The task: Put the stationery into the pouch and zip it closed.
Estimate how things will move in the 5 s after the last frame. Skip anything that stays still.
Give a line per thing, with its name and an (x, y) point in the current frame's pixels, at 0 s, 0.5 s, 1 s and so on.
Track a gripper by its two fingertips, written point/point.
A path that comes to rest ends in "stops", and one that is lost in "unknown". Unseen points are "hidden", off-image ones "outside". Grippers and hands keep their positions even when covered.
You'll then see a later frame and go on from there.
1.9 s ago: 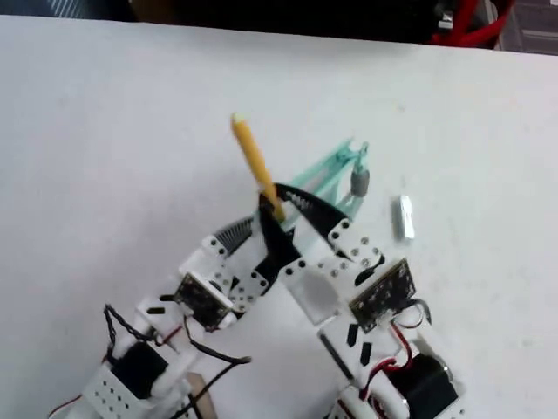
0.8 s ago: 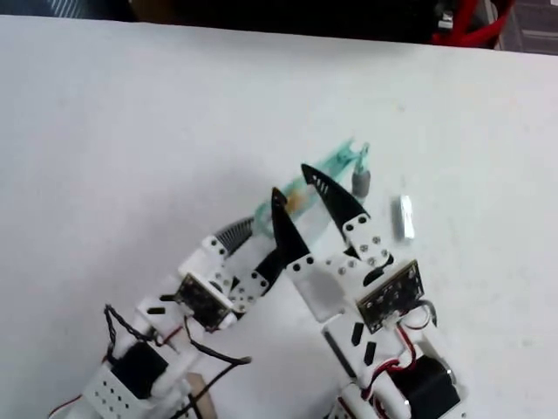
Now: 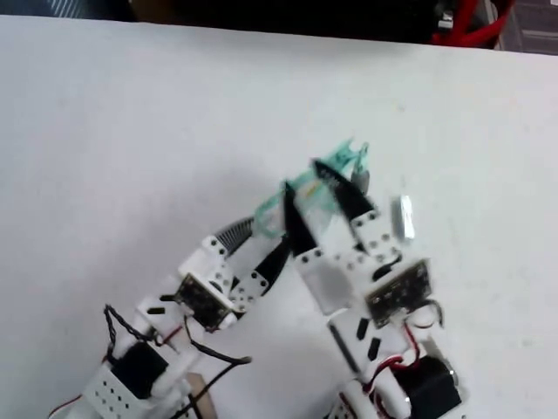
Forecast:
yellow pen: (308, 192) (305, 196) (303, 197) (303, 197) (303, 197) (303, 198) (303, 199) (303, 201) (303, 203) (303, 208) (303, 213)
left gripper: (259, 217)/(295, 227) (259, 217)/(295, 227) (259, 217)/(295, 227) (259, 217)/(295, 227) (259, 217)/(295, 227) (259, 218)/(295, 228) (259, 218)/(295, 229) (259, 219)/(295, 230) (259, 221)/(295, 231) (260, 223)/(296, 235) (261, 227)/(296, 239)
right gripper: (286, 181)/(313, 159) (368, 135)/(390, 128) (402, 124)/(420, 123) (403, 136)/(420, 136) (404, 148)/(419, 148) (405, 153)/(421, 153) (407, 157)/(423, 157) (406, 163)/(423, 163) (404, 168)/(422, 168) (408, 166)/(427, 167) (412, 164)/(432, 166)

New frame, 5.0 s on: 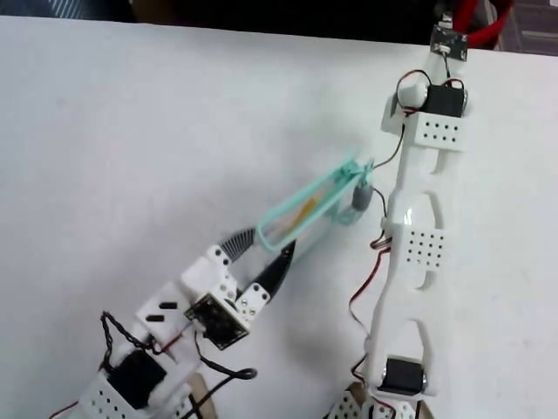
white eraser: (405, 217) hidden (405, 217) (405, 217) (405, 217) (405, 217) (405, 217) (407, 217) (412, 212) hidden (461, 159)
right gripper: (412, 164)/(432, 166) (410, 152)/(433, 153) (409, 163)/(436, 165) (413, 185)/(442, 187) (408, 195)/(438, 197) (399, 201)/(429, 203) (396, 212)/(420, 214) (399, 216)/(416, 218) (404, 209)/(420, 211) (434, 159)/(456, 162) (450, 132)/(472, 135)

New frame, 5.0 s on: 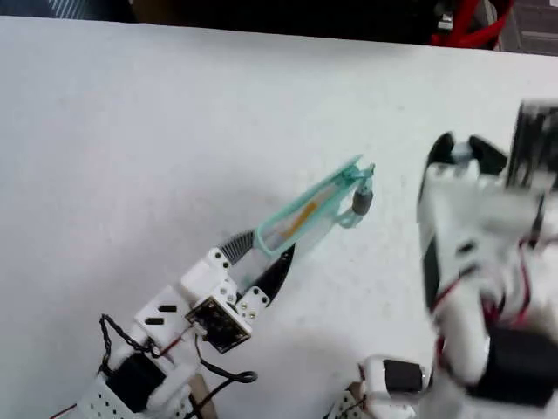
mesh pouch with teal trim: (303, 217) (303, 217) (303, 217) (300, 216) (297, 212) (295, 208) (294, 199) (296, 196) (298, 201) stops
yellow pen: (301, 219) (301, 219) (301, 219) (298, 217) (299, 209) (298, 204) hidden hidden hidden hidden hidden
white eraser: (461, 159) (391, 184) (292, 152) (289, 159) (294, 171) (292, 175) (286, 177) hidden hidden hidden hidden
left gripper: (260, 229)/(296, 243) (260, 229)/(296, 243) (260, 229)/(296, 243) (257, 227)/(292, 240) (253, 224)/(289, 238) (249, 221)/(286, 236) (248, 218)/(288, 240) (249, 218)/(291, 243) (251, 218)/(293, 243) stops
right gripper: (450, 132)/(472, 135) (376, 159)/(398, 155) (271, 128)/(290, 120) (270, 140)/(288, 131) (273, 152)/(292, 142) (271, 157)/(290, 146) (265, 158)/(282, 148) (266, 163)/(289, 150) (273, 170)/(307, 152) (303, 164)/(354, 143) (367, 146)/(434, 134)

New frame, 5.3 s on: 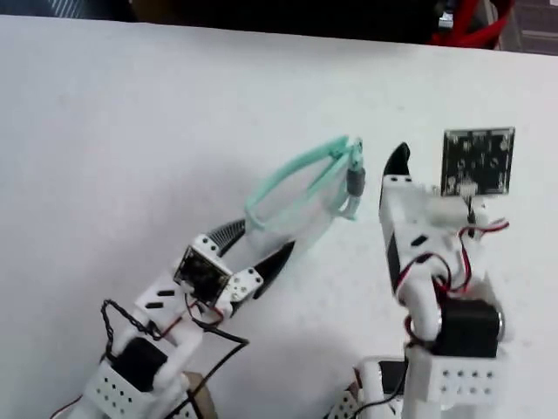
right gripper: (405, 142)/(471, 145) (397, 174)/(462, 168) (350, 171)/(406, 153) (351, 153)/(402, 140) (353, 157)/(392, 146) (350, 168)/(378, 157) (337, 167)/(368, 159) (337, 167)/(353, 163) (335, 168)/(343, 167) (333, 169)/(340, 168) (325, 175)/(332, 173)

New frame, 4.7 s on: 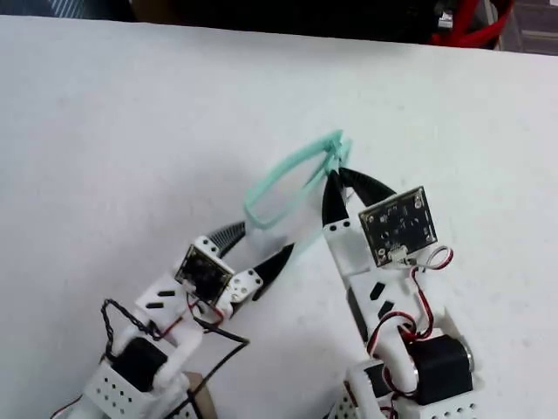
mesh pouch with teal trim: (294, 195) (294, 195) (294, 195) (294, 195) (294, 195) (291, 192) (286, 193) (282, 206) (279, 218) (273, 214) (278, 216)
left gripper: (249, 221)/(294, 243) (249, 221)/(294, 243) (249, 221)/(294, 243) (249, 221)/(294, 243) (249, 221)/(294, 243) (249, 221)/(294, 243) (249, 221)/(294, 243) (249, 221)/(293, 244) (249, 222)/(293, 245) (248, 222)/(289, 240) (256, 220)/(281, 245)
right gripper: (333, 169)/(340, 168) (320, 179)/(327, 176) (316, 197)/(323, 195) (328, 202)/(348, 193) (341, 188)/(382, 170) (323, 176)/(363, 158) (310, 177)/(345, 160) (301, 199)/(328, 185) (292, 221)/(310, 211) (291, 246)/(318, 220) (322, 240)/(363, 201)

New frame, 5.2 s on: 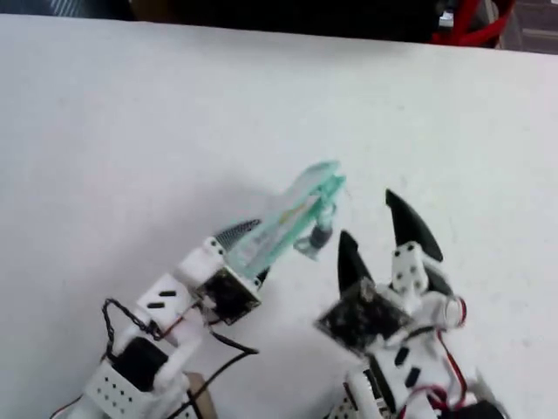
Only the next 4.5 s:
mesh pouch with teal trim: (284, 221) (285, 224) (286, 227) (285, 227) (281, 227) (259, 220) (248, 219) (244, 220) (240, 222) (226, 227)
left gripper: (262, 219)/(277, 251) (258, 223)/(272, 254) (255, 226)/(269, 258) (255, 226)/(269, 258) (250, 220)/(264, 254) (214, 201)/(243, 243) (203, 203)/(236, 241) (199, 212)/(235, 248) (196, 221)/(234, 255) (178, 219)/(233, 260)
right gripper: (343, 230)/(387, 189) (346, 217)/(380, 172) (344, 208)/(368, 159) (327, 209)/(335, 161) (328, 213)/(335, 192) (310, 218)/(316, 201) (292, 230)/(296, 215) (282, 221)/(287, 206) (273, 212)/(277, 196) (267, 207)/(271, 190)

